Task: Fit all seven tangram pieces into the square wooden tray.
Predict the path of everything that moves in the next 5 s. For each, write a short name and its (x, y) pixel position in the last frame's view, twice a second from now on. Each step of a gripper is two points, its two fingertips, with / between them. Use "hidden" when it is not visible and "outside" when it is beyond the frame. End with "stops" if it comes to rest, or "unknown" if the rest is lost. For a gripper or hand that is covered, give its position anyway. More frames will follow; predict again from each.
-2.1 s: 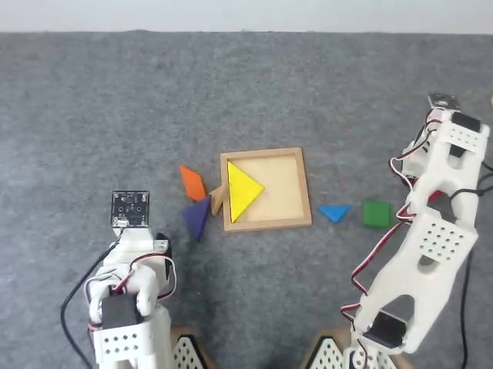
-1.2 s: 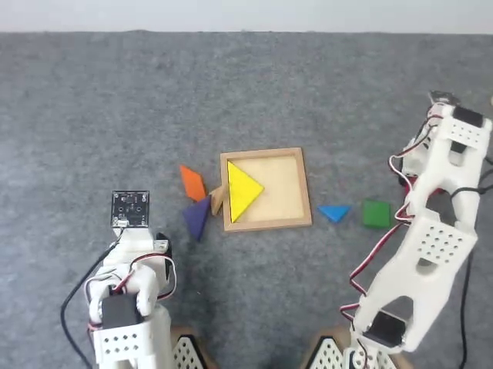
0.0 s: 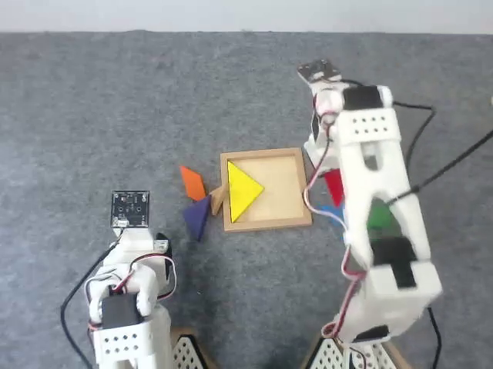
large red triangle: (339, 175) (308, 171) (287, 166) (275, 163) (265, 163) (256, 162) (253, 166) (254, 169) stops
right gripper: (326, 171)/(350, 161) (295, 173)/(316, 159) (273, 166)/(297, 158) (262, 157)/(288, 161) (256, 156)/(279, 169) (250, 155)/(271, 177) (246, 154)/(267, 179) (252, 150)/(274, 170) (259, 151)/(284, 159) (251, 154)/(278, 151) (245, 153)/(272, 148)

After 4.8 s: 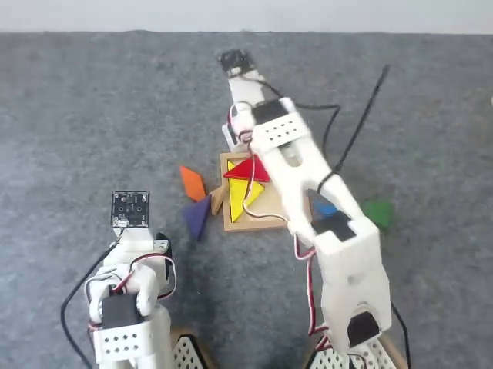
large red triangle: (254, 169) (259, 170) (262, 171) (263, 171) (264, 169) stops
right gripper: (239, 151)/(266, 147) (255, 154)/(281, 150) (263, 155)/(289, 151) (261, 153)/(287, 149) (264, 156)/(289, 152) (270, 163)/(292, 158) (266, 163)/(288, 158) (311, 174)/(334, 170) (344, 206)/(366, 203) (343, 220)/(365, 217) (347, 225)/(368, 224)

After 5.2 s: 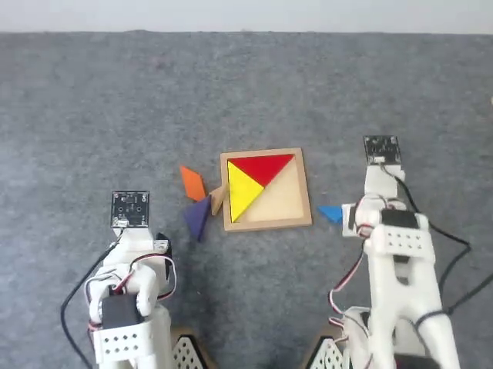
orange parallelogram: (193, 183) (193, 183) (193, 183) (193, 183) (193, 183) (187, 184) (172, 185) (157, 187) (151, 184) (156, 176) (159, 172)
purple triangle: (197, 216) (197, 216) (197, 216) (197, 216) (197, 216) (195, 217) (188, 220) (181, 223) (177, 225) stops
left gripper: (152, 234)/(159, 233) (189, 238)/(197, 240) (149, 208)/(165, 217) (131, 175)/(152, 184) (155, 159)/(176, 162) (174, 171)/(197, 176) (162, 177)/(183, 182) (150, 183)/(170, 189) (144, 181)/(163, 189) (147, 169)/(163, 178) (154, 166)/(171, 175)
right gripper: (350, 227)/(370, 227) (346, 244)/(363, 241) (345, 242)/(358, 239) (344, 241)/(354, 238) (342, 241)/(351, 238) stops

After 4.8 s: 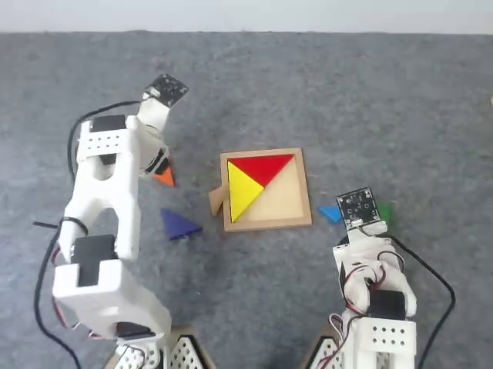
orange parallelogram: (159, 171) (159, 173) (156, 174) (156, 174) (156, 174) (143, 161) (143, 161) (144, 163) (148, 202) stops
left gripper: (148, 162)/(163, 172) (163, 171)/(185, 178) (151, 178)/(168, 184) (151, 177)/(168, 184) (150, 176)/(167, 184) (127, 164)/(143, 171) (135, 143)/(151, 147) (135, 145)/(151, 150) (131, 184)/(146, 195) (139, 204)/(156, 221) (150, 198)/(166, 214)

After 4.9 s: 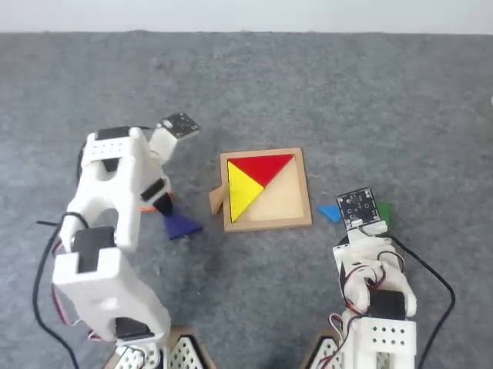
orange parallelogram: (152, 201) (146, 202) (139, 200) hidden hidden hidden hidden hidden (135, 199) (132, 191) (131, 171)
left gripper: (151, 199)/(168, 215) (146, 195)/(160, 210) (133, 199)/(147, 213) (133, 202)/(150, 212) (138, 204)/(160, 209) (138, 203)/(161, 207) (136, 203)/(159, 209) (135, 200)/(155, 211) (132, 194)/(149, 209) (127, 193)/(139, 204) (118, 175)/(129, 186)

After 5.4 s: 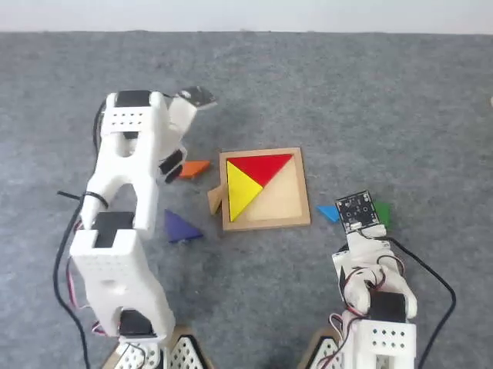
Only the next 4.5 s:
orange parallelogram: (186, 169) (186, 169) (186, 170) (193, 166) (197, 163) (194, 155) (184, 158) (169, 171) (158, 180) (162, 175)
left gripper: (159, 172)/(169, 183) (168, 155)/(180, 165) (170, 165)/(180, 179) (177, 164)/(186, 179) (180, 163)/(189, 179) (168, 148)/(178, 162) (163, 143)/(174, 157) (169, 153)/(181, 166) (122, 175)/(134, 188) (151, 177)/(162, 190)

